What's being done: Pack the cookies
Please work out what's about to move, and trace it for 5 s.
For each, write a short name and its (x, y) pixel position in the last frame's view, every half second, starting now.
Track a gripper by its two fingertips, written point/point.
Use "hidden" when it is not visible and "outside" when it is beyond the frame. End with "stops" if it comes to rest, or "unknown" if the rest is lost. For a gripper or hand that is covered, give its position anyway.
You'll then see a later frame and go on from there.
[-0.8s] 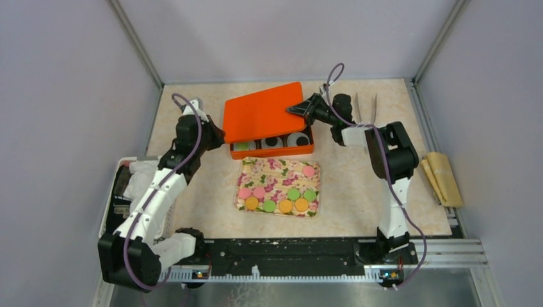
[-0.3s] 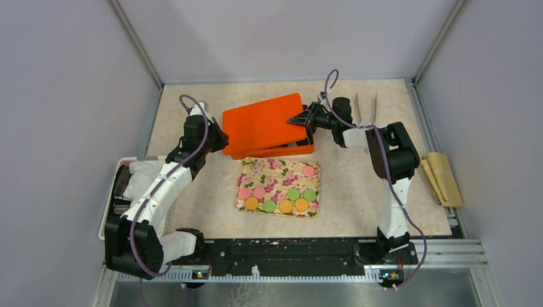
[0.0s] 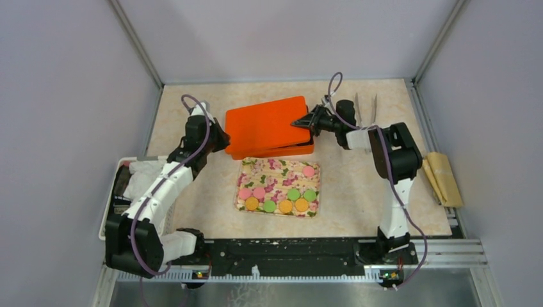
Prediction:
orange box lid: (267, 125) (271, 126) (275, 126) stops
robot's left gripper: (229, 136)/(229, 136) (241, 143)/(241, 143) (251, 143)/(251, 143) (256, 140)/(256, 140) (263, 138)/(263, 138) (271, 138)/(271, 138) (272, 139)/(272, 139) (272, 139)/(272, 139) (270, 139)/(270, 139) (247, 128)/(267, 126) (218, 135)/(242, 129)
robot's right gripper: (292, 124)/(293, 125) (299, 124)/(299, 126) (300, 124)/(301, 126) (306, 118)/(309, 128) (319, 119)/(325, 129) (332, 124)/(333, 125) (314, 119)/(314, 119) (314, 136)/(314, 136) (317, 132)/(317, 132) (314, 120)/(338, 120) (334, 121)/(360, 124)

